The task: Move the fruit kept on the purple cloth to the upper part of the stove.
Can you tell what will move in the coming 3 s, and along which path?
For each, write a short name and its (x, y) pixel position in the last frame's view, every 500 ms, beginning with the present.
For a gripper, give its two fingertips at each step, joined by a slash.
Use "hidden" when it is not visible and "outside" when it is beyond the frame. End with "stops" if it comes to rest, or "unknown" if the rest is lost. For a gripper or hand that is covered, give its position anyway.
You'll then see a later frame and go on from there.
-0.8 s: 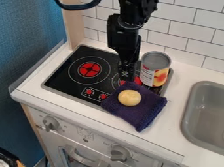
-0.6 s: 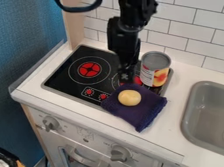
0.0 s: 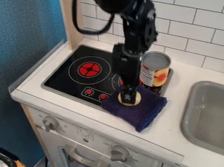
yellow oval toy fruit: (129, 98) (127, 94) (117, 74) (107, 55) (107, 56) (109, 61) (112, 67)
black robot gripper: (128, 103)/(132, 88) (128, 108)/(133, 91) (120, 86)/(123, 73) (111, 64)/(114, 55) (111, 63)/(114, 55) (113, 68)/(116, 59) (115, 73)/(118, 64)

